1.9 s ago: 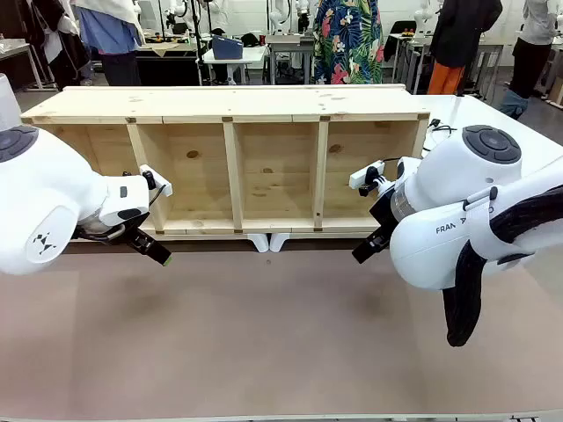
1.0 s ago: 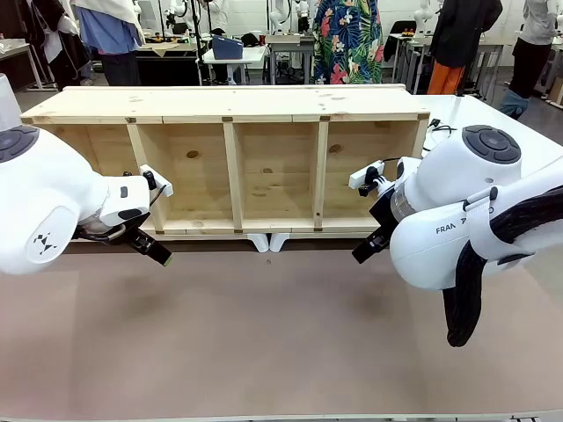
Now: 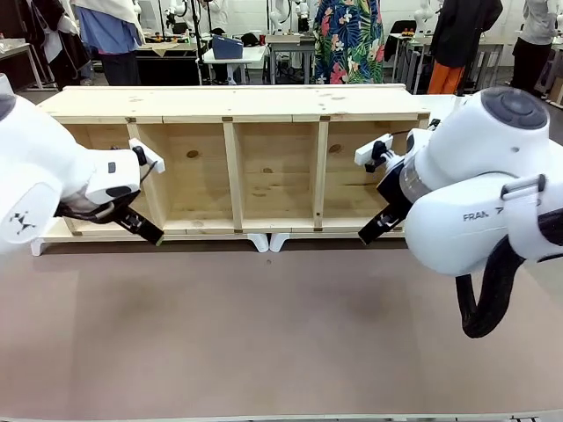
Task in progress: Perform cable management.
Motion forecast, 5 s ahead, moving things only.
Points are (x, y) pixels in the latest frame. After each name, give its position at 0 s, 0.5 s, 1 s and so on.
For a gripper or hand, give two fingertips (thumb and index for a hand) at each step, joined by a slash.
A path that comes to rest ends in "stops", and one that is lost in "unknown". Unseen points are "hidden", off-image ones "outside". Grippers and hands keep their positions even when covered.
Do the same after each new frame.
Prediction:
black power cable with plug: (451, 145) (451, 145) (451, 145) (450, 145) (422, 133) (354, 93) hidden hidden hidden hidden hidden
hand on the left: outside outside outside outside outside (318, 69)/(327, 80) (266, 80)/(265, 86) outside (172, 88)/(161, 96) outside outside
hand on the right: outside outside (421, 107)/(427, 111) (428, 120)/(433, 124) outside (321, 67)/(320, 75) (267, 77)/(269, 84) outside outside outside outside
robot's left gripper: (163, 242)/(133, 222) (139, 200)/(103, 177) (94, 173)/(51, 151) (42, 156)/outside stops
robot's right gripper: (396, 218)/(365, 240) (425, 178)/(388, 201) (458, 152)/(414, 175) (502, 139)/(452, 157) stops

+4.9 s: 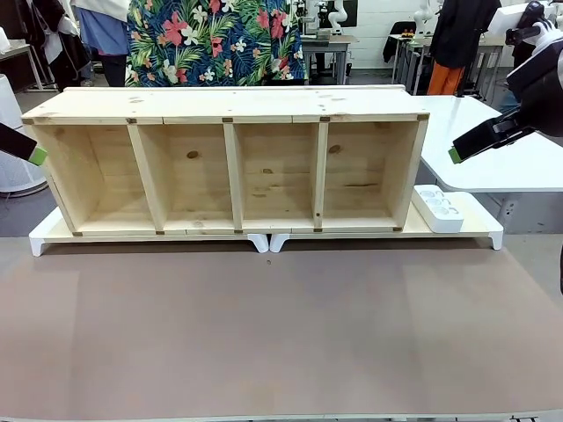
black power cable with plug: hidden hidden hidden (190, 251) (187, 265) (187, 273) (184, 286) (183, 291) stops
robot's right gripper: (505, 139)/(455, 157) (505, 139)/(455, 157) (505, 139)/(455, 157) (505, 139)/(455, 157) (505, 139)/(455, 157) (505, 139)/(455, 157) (505, 139)/(455, 157) (505, 139)/(455, 157) (505, 139)/(455, 157) (496, 143)/(446, 161) (419, 150)/(375, 172)

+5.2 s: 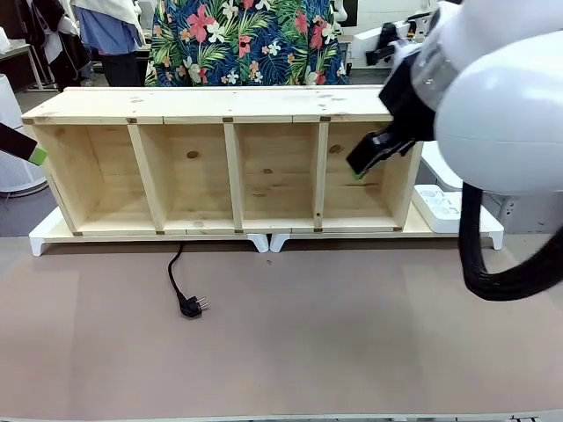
robot's right gripper: (394, 153)/(352, 175) (320, 177)/(279, 195) (273, 207)/(231, 221) (260, 232)/(220, 250) (237, 248)/(197, 269) (235, 246)/(195, 268) (235, 246)/(196, 268) (226, 253)/(186, 275) (202, 272)/(162, 294) (202, 283)/(165, 305) (201, 286)/(169, 306)

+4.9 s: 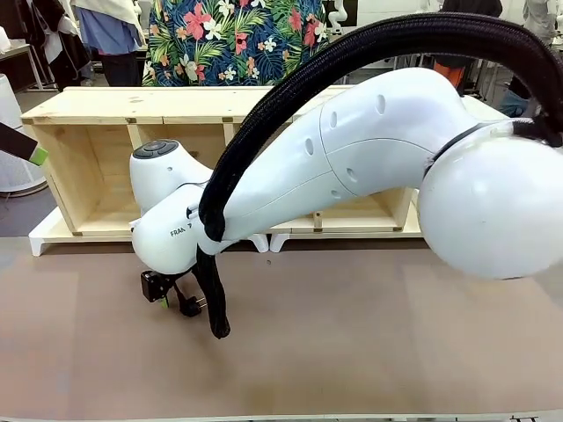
black power cable with plug: (182, 291) (184, 290) (186, 290) (189, 289) (189, 288) (188, 287) (187, 286) (196, 290) (208, 296) (220, 302) hidden
robot's right gripper: (201, 285)/(167, 306) (200, 293)/(182, 304) (191, 298)/(191, 299) (193, 296)/(188, 300) (193, 296)/(188, 300) (193, 296)/(188, 300) (191, 295)/(185, 299) (189, 294)/(183, 297) (209, 303)/(203, 307) (229, 313)/(222, 317) (244, 313)/(237, 317)

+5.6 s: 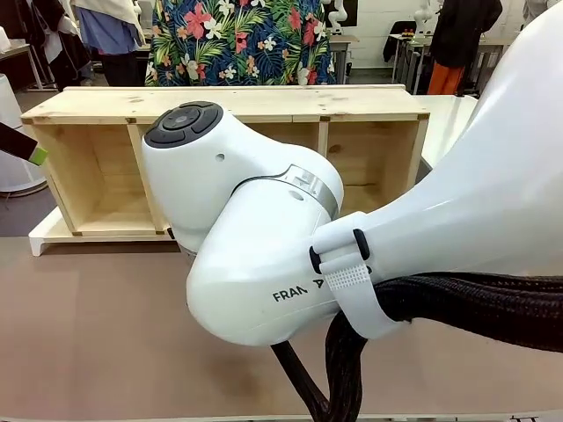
black power cable with plug: hidden hidden (278, 290) (318, 278) (333, 265) (340, 261) (370, 245) (397, 230) (405, 217) (400, 200) (394, 191)
robot's right gripper: (245, 314)/(238, 318) (265, 328)/(258, 332) (313, 327)/(305, 331) (360, 314)/(352, 317) (388, 296)/(379, 297) (385, 299)/(377, 301) (427, 277)/(418, 277) (488, 246)/(478, 245) (513, 219)/(504, 217) (504, 191)/(495, 190) (491, 163)/(483, 163)

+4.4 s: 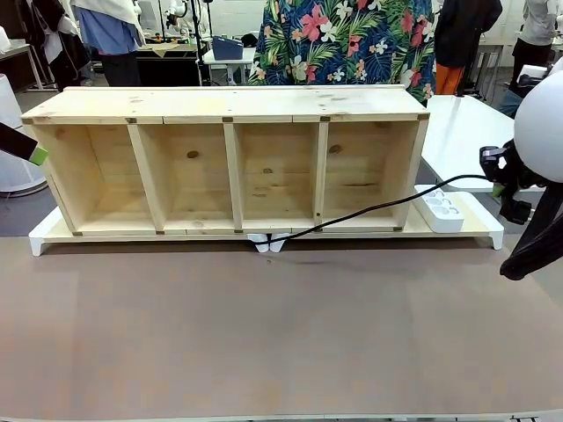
black power cable with plug: (401, 201) (395, 193) (389, 184) (386, 181) stops
robot's right gripper: (506, 195)/(497, 194) (494, 169)/(487, 169) (478, 148)/(471, 147) (472, 140)/(465, 139) (469, 135)/(463, 135) (466, 130)/(459, 130) stops

